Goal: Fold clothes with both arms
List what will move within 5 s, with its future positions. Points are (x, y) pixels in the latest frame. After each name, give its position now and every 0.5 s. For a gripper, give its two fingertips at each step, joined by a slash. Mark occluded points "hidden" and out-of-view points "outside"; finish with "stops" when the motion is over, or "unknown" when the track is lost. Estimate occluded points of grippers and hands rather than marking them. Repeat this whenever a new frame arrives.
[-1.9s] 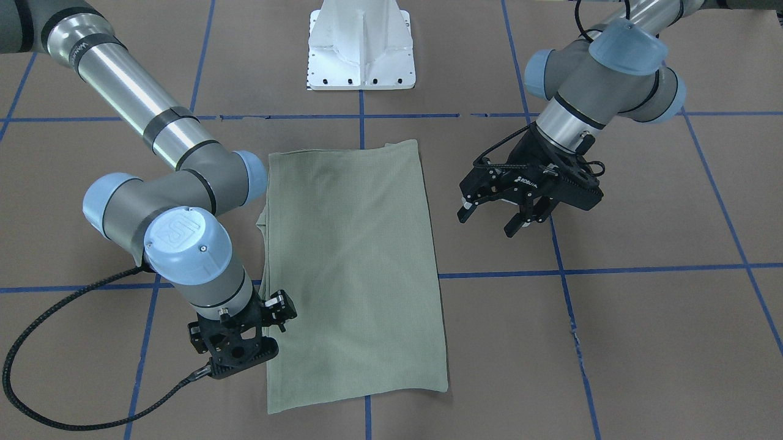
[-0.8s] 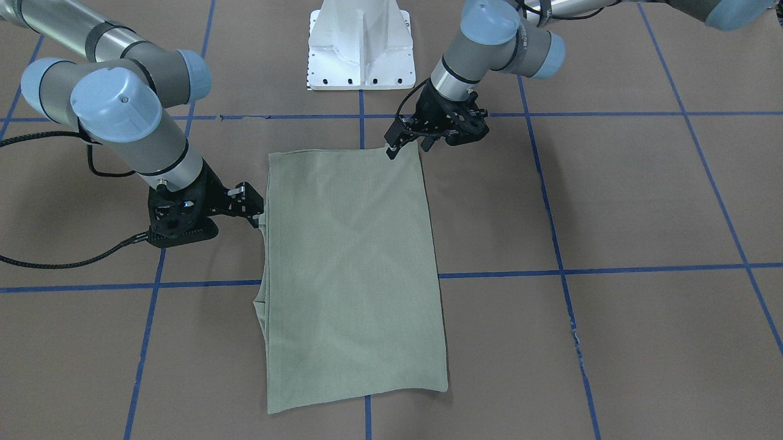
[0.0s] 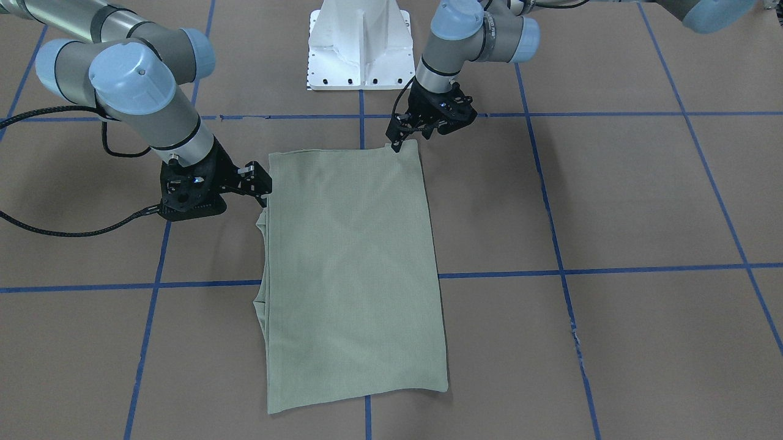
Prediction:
robot's left gripper: (423, 139)/(395, 150) (421, 144)/(398, 153) (419, 146)/(396, 156) (416, 149)/(397, 158) (410, 151)/(401, 155) (404, 149)/(403, 149) (401, 140)/(400, 141) stops
robot's right gripper: (263, 204)/(217, 212) (264, 205)/(218, 212) (265, 205)/(219, 212) (265, 205)/(219, 212) (265, 205)/(218, 212) (266, 204)/(220, 211) (293, 183)/(250, 184) (313, 163)/(276, 154) (313, 161)/(281, 146) stops

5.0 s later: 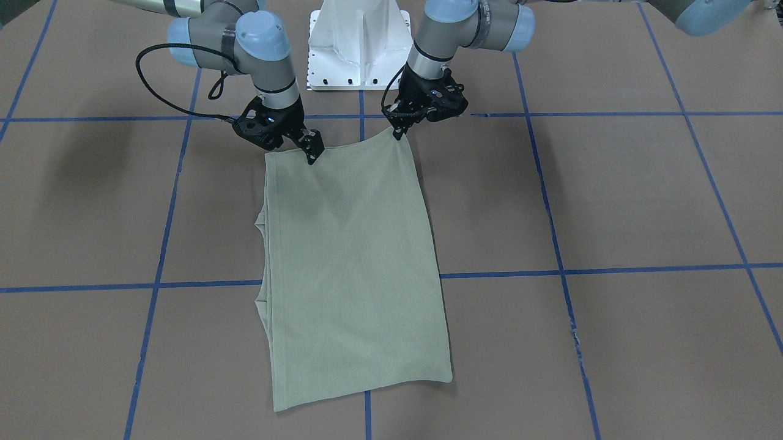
light green garment: (352, 270) (353, 264) (354, 258) (355, 252) (359, 229) (364, 205) (366, 211) (367, 226) (368, 238) stops
robot's left gripper: (398, 138)/(396, 138) (398, 138)/(397, 138) (399, 138)/(398, 139) (391, 119)/(390, 119) (392, 67)/(391, 67) (400, 70)/(399, 71) (421, 128)/(420, 128) (425, 167)/(423, 167) (431, 205)/(430, 206) (447, 250)/(439, 254) (500, 271)/(466, 287)
robot's right gripper: (312, 162)/(281, 147) (307, 160)/(292, 152) (307, 154)/(306, 154) (310, 141)/(309, 141) (306, 98)/(304, 98) (313, 100)/(311, 100) (312, 152)/(311, 152) (318, 196)/(317, 196) (322, 229)/(321, 229) (330, 267)/(321, 262) (334, 294)/(300, 274)

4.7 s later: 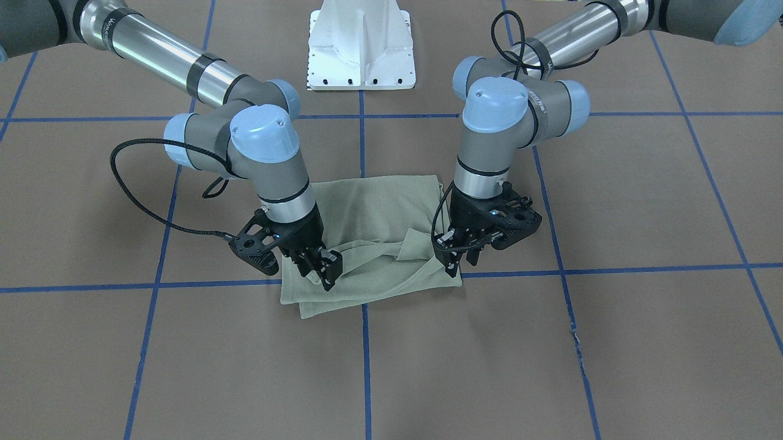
robot's left gripper: (467, 265)/(452, 273) (518, 272)/(478, 288) (601, 275)/(556, 286) (631, 274)/(584, 283) (633, 273)/(587, 282) (640, 275)/(593, 285) (678, 287)/(629, 297) (766, 285)/(709, 286) outside outside outside
robot's right gripper: (329, 286)/(309, 275) (346, 281)/(310, 262) (378, 234)/(336, 229) (392, 236)/(349, 237) (387, 271)/(343, 273) (378, 300)/(331, 302) (388, 294)/(339, 299) (280, 287)/(225, 296) (86, 266)/(25, 281) outside outside

